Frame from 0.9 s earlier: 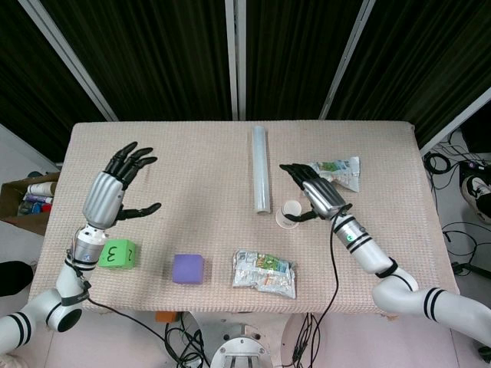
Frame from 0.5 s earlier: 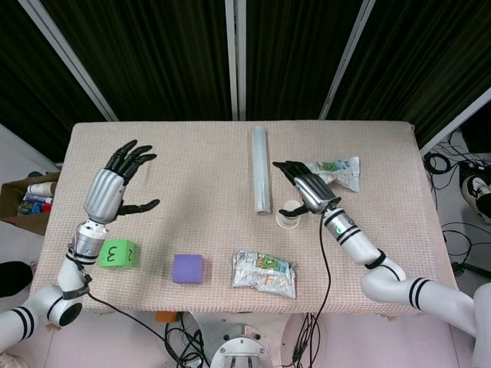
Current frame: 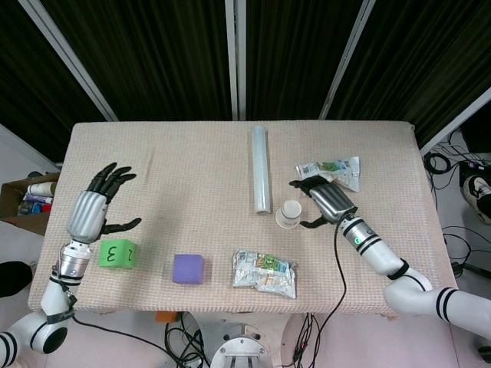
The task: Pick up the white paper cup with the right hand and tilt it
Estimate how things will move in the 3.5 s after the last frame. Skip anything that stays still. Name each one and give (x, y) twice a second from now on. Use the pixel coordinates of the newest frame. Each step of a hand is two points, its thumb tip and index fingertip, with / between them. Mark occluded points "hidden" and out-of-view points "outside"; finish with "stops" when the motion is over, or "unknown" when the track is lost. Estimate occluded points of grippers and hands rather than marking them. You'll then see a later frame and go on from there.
white paper cup: (288, 215) (288, 215) (285, 218) (301, 220) (305, 220) (305, 220) (296, 217) (289, 212)
left robot hand: (141, 219)/(137, 176) (120, 238)/(111, 195) (116, 241)/(106, 199) (112, 245)/(101, 202) (106, 248)/(92, 206) (99, 249)/(84, 207) stops
right robot hand: (301, 223)/(289, 183) (289, 224)/(281, 202) (286, 225)/(283, 204) (301, 235)/(301, 198) (313, 237)/(299, 198) (300, 237)/(286, 204) (291, 230)/(285, 210) (288, 224)/(286, 202)

